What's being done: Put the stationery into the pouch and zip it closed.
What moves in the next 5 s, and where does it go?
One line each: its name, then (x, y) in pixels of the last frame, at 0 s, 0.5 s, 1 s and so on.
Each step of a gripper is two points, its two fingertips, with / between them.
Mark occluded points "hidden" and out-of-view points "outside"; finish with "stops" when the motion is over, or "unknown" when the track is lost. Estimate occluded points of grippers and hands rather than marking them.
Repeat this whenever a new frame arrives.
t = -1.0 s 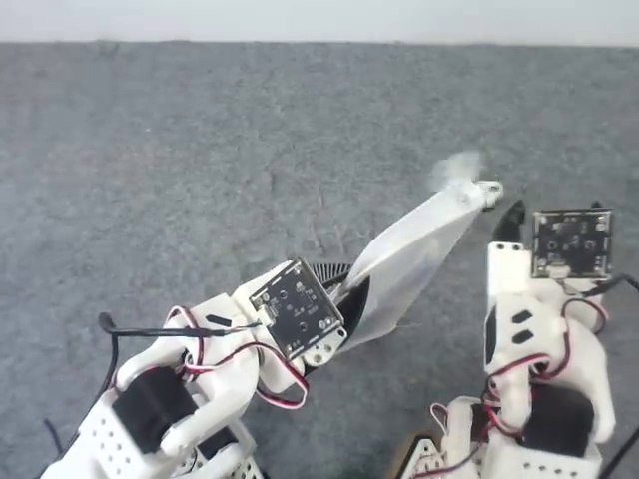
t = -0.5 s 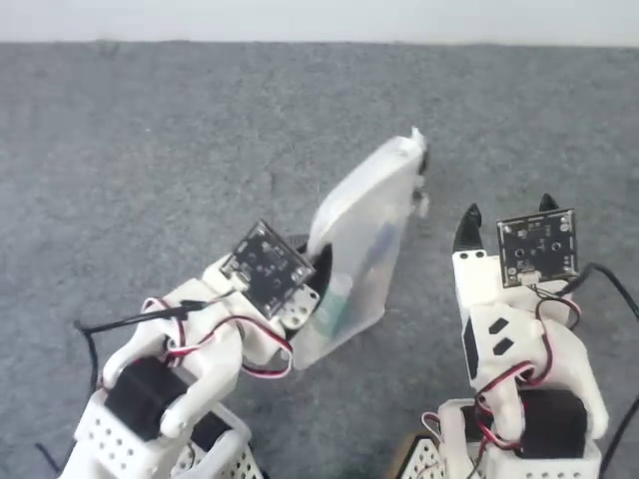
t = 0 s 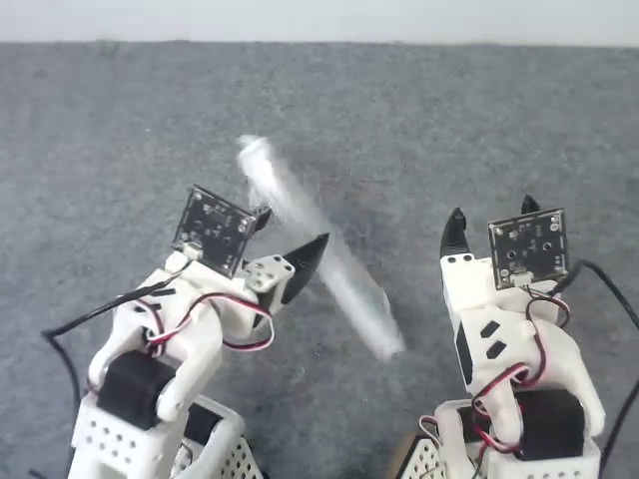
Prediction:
translucent zipper pouch with stationery: (318, 249) (279, 321) (264, 350) stops
left gripper: (271, 209)/(329, 234) (231, 195)/(291, 207) (215, 188)/(263, 196) (213, 182)/(233, 187) (201, 191)/(208, 193) (192, 210)/(199, 211) (197, 228)/(204, 229) (203, 245)/(210, 246) (206, 266)/(213, 267) (209, 287)/(215, 288) (211, 293)/(217, 294)
right gripper: (458, 208)/(527, 195) (458, 208)/(527, 195) (455, 208)/(495, 199) (439, 214)/(451, 211) (427, 235)/(434, 234) (421, 263)/(429, 261) (413, 290)/(420, 287) (406, 317)/(412, 314) (402, 328)/(408, 324) stops

